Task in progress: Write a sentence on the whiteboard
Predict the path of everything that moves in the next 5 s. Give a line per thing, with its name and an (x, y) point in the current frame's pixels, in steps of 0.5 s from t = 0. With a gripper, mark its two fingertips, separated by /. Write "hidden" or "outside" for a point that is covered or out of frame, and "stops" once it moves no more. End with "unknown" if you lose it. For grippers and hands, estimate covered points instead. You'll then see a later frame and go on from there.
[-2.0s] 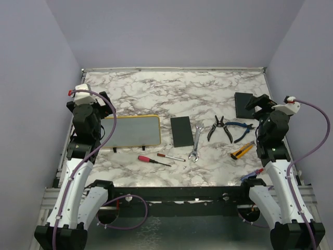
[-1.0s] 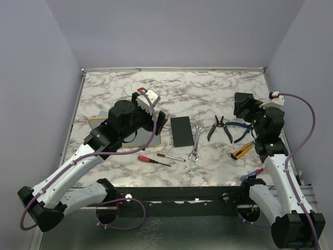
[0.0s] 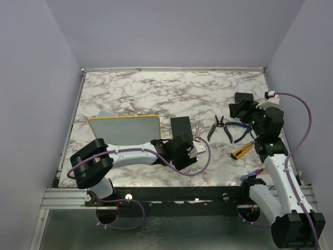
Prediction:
robot's left gripper: (181, 155)/(186, 165) (180, 154)/(183, 162) (183, 156)/(184, 160) (190, 157)/(190, 157) (189, 151)/(194, 161) (173, 157)/(177, 164) (170, 160)/(173, 165) (171, 164)/(171, 164) (171, 152)/(171, 153) (174, 152)/(174, 152) (177, 157)/(177, 157)
robot's right gripper: (231, 104)/(246, 108) (229, 105)/(245, 108) (229, 105)/(245, 109) (229, 105)/(245, 109) (229, 105)/(245, 109) (229, 105)/(244, 109) (229, 105)/(244, 109) (228, 106)/(243, 109) (217, 112)/(229, 114) (199, 139)/(203, 139) (186, 152)/(188, 151)

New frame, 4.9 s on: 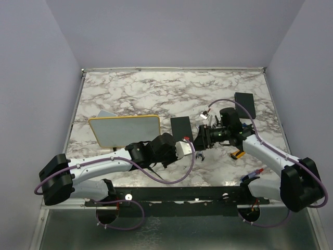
robot's left gripper: (177, 157)/(177, 157) (176, 158)/(176, 158) (176, 158)/(176, 159) (175, 155)/(177, 161) (177, 156)/(177, 156) (180, 151)/(180, 151) (183, 149)/(183, 149) (185, 147)/(185, 148) (171, 155)/(171, 156) (181, 157)/(181, 157) (180, 162)/(181, 163)
robot's right gripper: (188, 150)/(191, 149) (184, 156)/(186, 155) (185, 155)/(185, 154) (184, 155)/(185, 154) (186, 152)/(186, 152) (189, 147)/(190, 147) (192, 145)/(193, 145) (195, 143)/(195, 143) (203, 139)/(203, 138) (204, 130)/(205, 130) (206, 124)/(206, 124)

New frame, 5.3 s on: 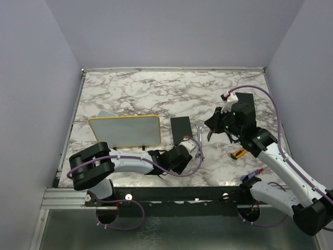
yellow-framed whiteboard: (125, 131) (125, 131) (125, 131) (125, 131) (126, 131) (132, 129) (139, 128) stops
white marker pen: (210, 124) (210, 124) (210, 124) (210, 122) (210, 122) (209, 122) (209, 122) (209, 122) (207, 120) (205, 117) (194, 118)
robot's left gripper: (178, 160)/(184, 166) (166, 147)/(175, 152) (142, 150)/(152, 151) (138, 151)/(149, 151) (143, 148)/(153, 149) (151, 143)/(160, 144) (158, 139)/(167, 141) (163, 136)/(174, 140) (162, 101)/(175, 108) (113, 101)/(128, 101) (111, 118)/(126, 119)
robot's right gripper: (206, 122)/(207, 122) (207, 123)/(208, 123) (208, 122)/(209, 122) (208, 120)/(209, 120) (208, 121)/(208, 120) (208, 121)/(208, 120) (207, 120)/(208, 120) (207, 120)/(208, 120) (207, 119)/(208, 119) (205, 117)/(206, 117) (200, 118)/(201, 117)

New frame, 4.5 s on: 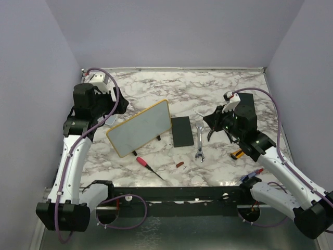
white marker pen: (204, 117) (194, 118) (174, 122) (144, 129) (133, 137) (132, 137) (131, 138) (131, 140) (132, 141) (132, 137) (131, 136)
robot's left gripper: (113, 101)/(128, 101) (111, 119)/(126, 119) (112, 124)/(124, 124) (113, 126)/(122, 125) stops
robot's right gripper: (205, 117)/(206, 117) (200, 118)/(201, 117) (166, 131)/(166, 131) (138, 132)/(138, 132) (132, 138)/(132, 137) (129, 137)/(130, 137) (129, 137)/(129, 136) (132, 142)/(132, 141) (133, 142)/(134, 141) (134, 138)/(134, 137) (131, 137)/(131, 136)

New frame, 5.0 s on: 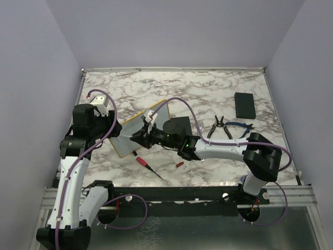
white marker pen: (131, 136) (130, 138) (132, 141) (134, 142) (137, 141) (138, 139) (137, 140) (135, 139) stops
robot's right gripper: (131, 136)/(131, 136) (130, 139)/(130, 138) (132, 140)/(132, 139) (136, 141)/(136, 141) (139, 142)/(139, 142) (140, 140)/(141, 139) (139, 141)/(139, 141) (137, 140)/(137, 140) stops

